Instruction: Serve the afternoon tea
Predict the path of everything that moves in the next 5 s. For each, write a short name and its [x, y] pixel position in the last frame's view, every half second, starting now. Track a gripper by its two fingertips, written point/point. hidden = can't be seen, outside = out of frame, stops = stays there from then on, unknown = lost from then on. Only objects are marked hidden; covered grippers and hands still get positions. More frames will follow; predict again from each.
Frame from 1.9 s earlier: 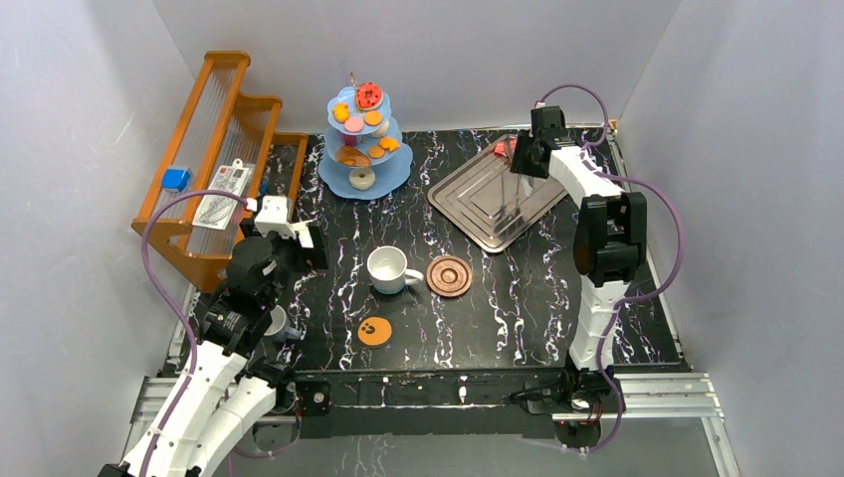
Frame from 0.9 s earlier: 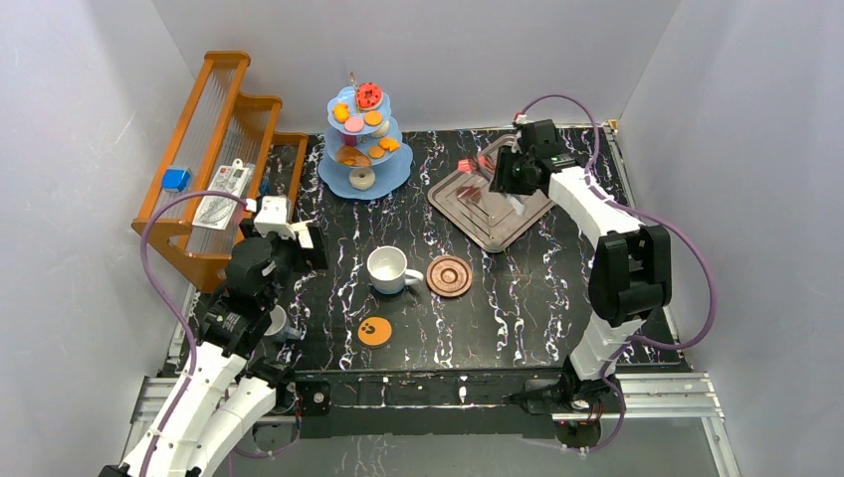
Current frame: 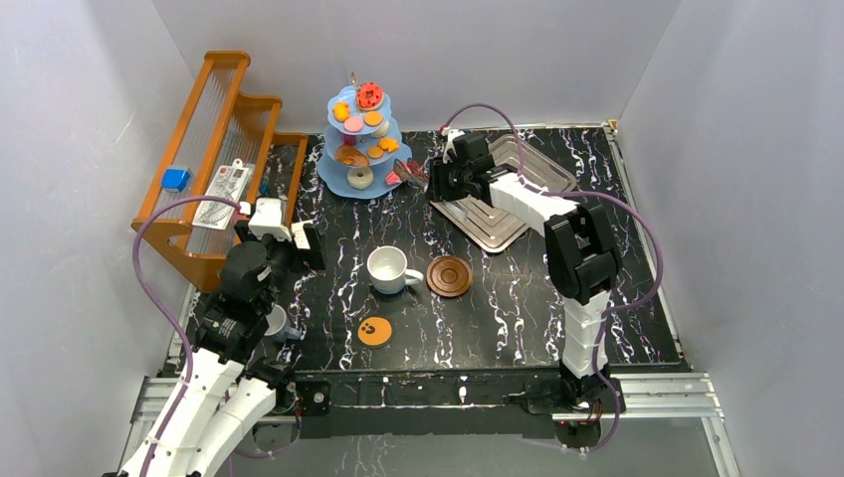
metal tongs: [433, 190] [428, 181] [423, 179] [421, 178] [423, 178] [450, 187] [504, 187] [533, 192] [548, 198] stops
robot's right gripper: [426, 196]/[439, 194] [420, 186]/[433, 183] [415, 187]/[427, 184] [415, 183]/[427, 179] [417, 185]/[432, 180] [439, 190]/[455, 185] [498, 192]/[515, 190] [532, 192]/[550, 191] [546, 202]/[567, 200] [541, 195]/[568, 193] [538, 191]/[564, 192]

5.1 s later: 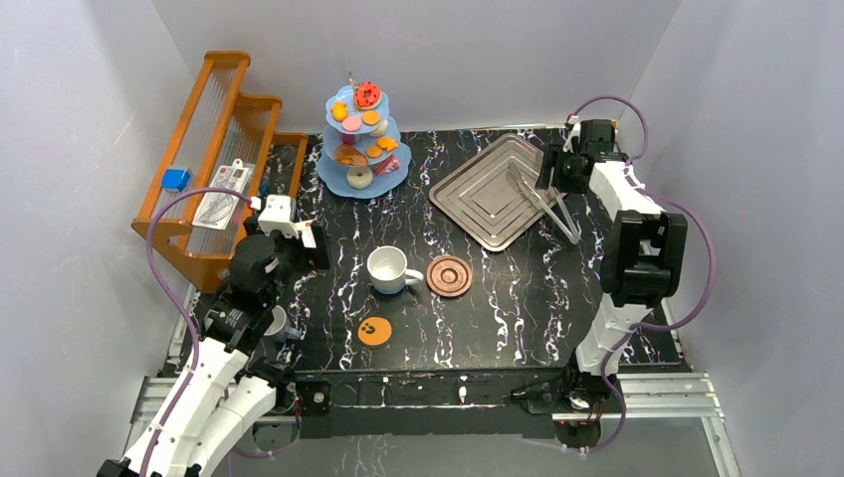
brown wooden saucer: [448, 275] [448, 275] [448, 275] [448, 275] [447, 274] [434, 256] [419, 234] [407, 217] stops
robot's right gripper: [536, 186]/[559, 189] [498, 203]/[503, 203] [464, 254]/[464, 254] [449, 269]/[449, 269] [447, 270]/[447, 270] [433, 250]/[433, 250] [415, 228]/[415, 228] [404, 208]/[404, 208] [402, 206]/[402, 206] [406, 212]/[416, 207] [414, 247]/[423, 228]

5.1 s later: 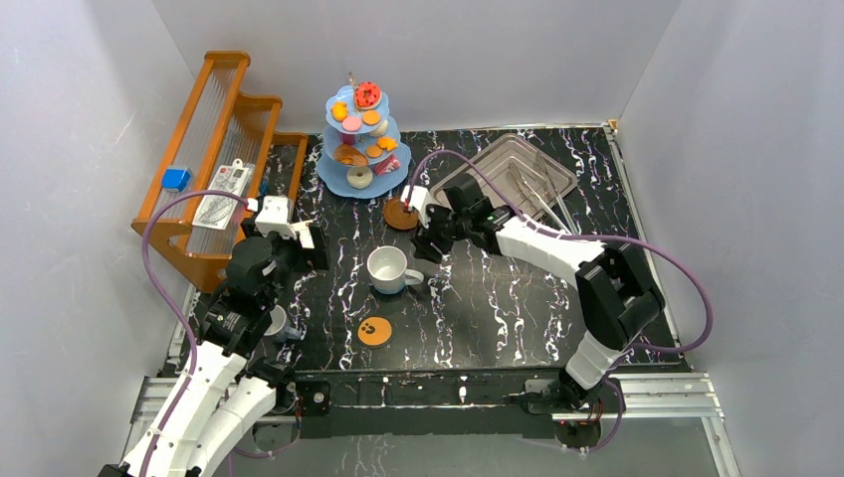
large white cup: [389, 270] [388, 270] [387, 270] [386, 269] [387, 255] [395, 234] [402, 214] [406, 200] stops
robot's left gripper: [286, 230]/[329, 233] [286, 230]/[329, 233] [287, 230]/[329, 234] [288, 231]/[330, 234] [288, 231]/[330, 234] [287, 231]/[330, 234] [287, 230]/[329, 234] [286, 230]/[329, 233] [287, 230]/[329, 234] [303, 230]/[343, 229] [325, 263]/[361, 254]
robot's right gripper: [414, 255]/[421, 234] [408, 279]/[412, 255] [404, 286]/[408, 266] [405, 277]/[406, 272] [407, 263]/[409, 257] [415, 211]/[418, 206] [419, 212]/[422, 207] [420, 213]/[423, 209] [414, 218]/[432, 196] [419, 207]/[445, 186] [435, 215]/[465, 199]

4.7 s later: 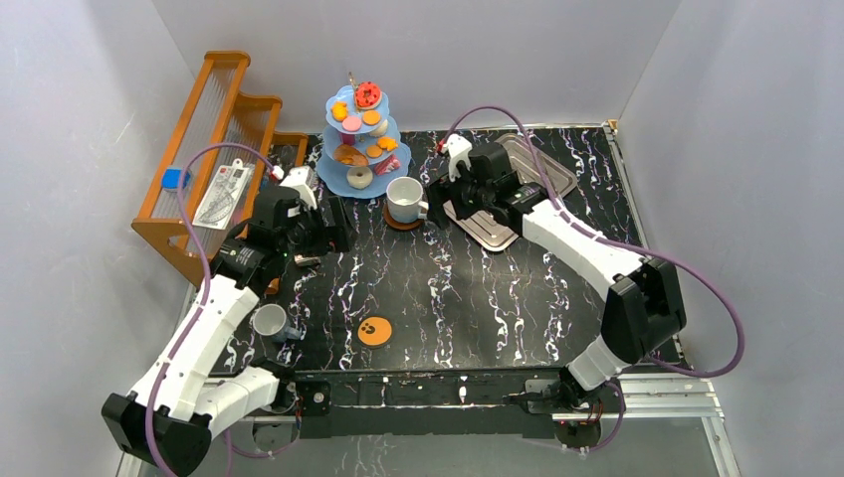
orange coaster: [374, 331] [374, 331] [374, 331] [374, 331] [373, 329] [370, 323] [366, 317] [363, 316] [363, 316] hidden hidden
robot's left gripper: [320, 239]/[357, 234] [333, 286]/[371, 277] [347, 320]/[385, 317] [356, 332]/[394, 331] [355, 337]/[392, 338] [356, 330]/[391, 332] [350, 307]/[381, 306] [346, 303]/[381, 303] [351, 324]/[380, 324] [352, 331]/[378, 332] [353, 307]/[375, 306]
robot's right gripper: [429, 215]/[456, 196] [447, 213]/[480, 197] [457, 211]/[492, 196] stops

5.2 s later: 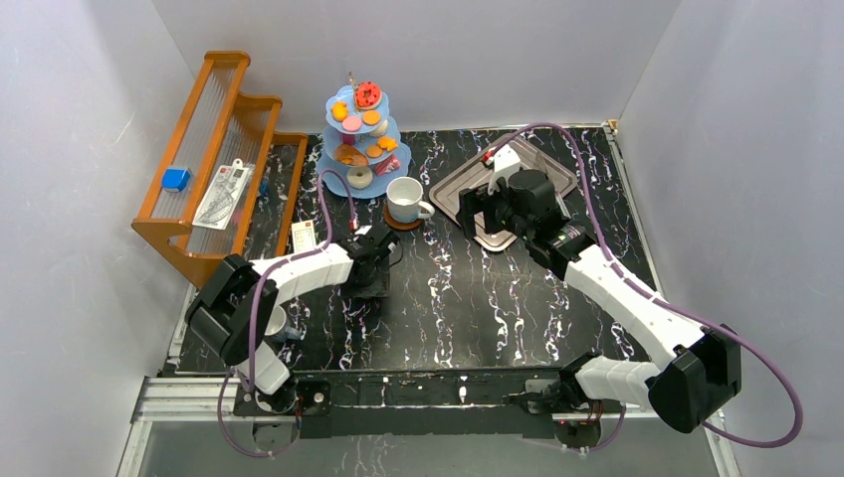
orange coaster: hidden hidden hidden [346, 258] hidden hidden hidden hidden [351, 221] stops
robot's left gripper: [355, 296]/[377, 295] [349, 261]/[368, 259] [341, 245]/[361, 242] [329, 270]/[350, 267] [335, 272]/[353, 270] [340, 256]/[356, 254] [344, 238]/[358, 236] [339, 234]/[355, 233] [314, 224]/[350, 217] [295, 258]/[328, 238] [284, 303]/[302, 274]

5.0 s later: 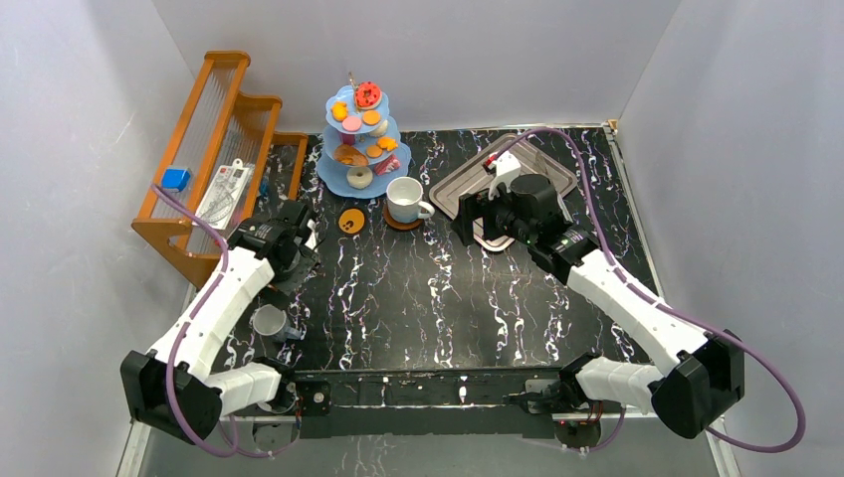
small grey-blue mug: [273, 323] [273, 323] [273, 323] hidden hidden hidden hidden [353, 228] [349, 220] [346, 212] [346, 212]
robot's left gripper: [284, 300]/[303, 271] [281, 324]/[292, 293] [286, 337]/[294, 310] [292, 341]/[298, 322] [293, 332]/[294, 328] [307, 304]/[308, 300] [334, 278]/[337, 274] [353, 261]/[357, 261] [344, 241]/[348, 241] stops

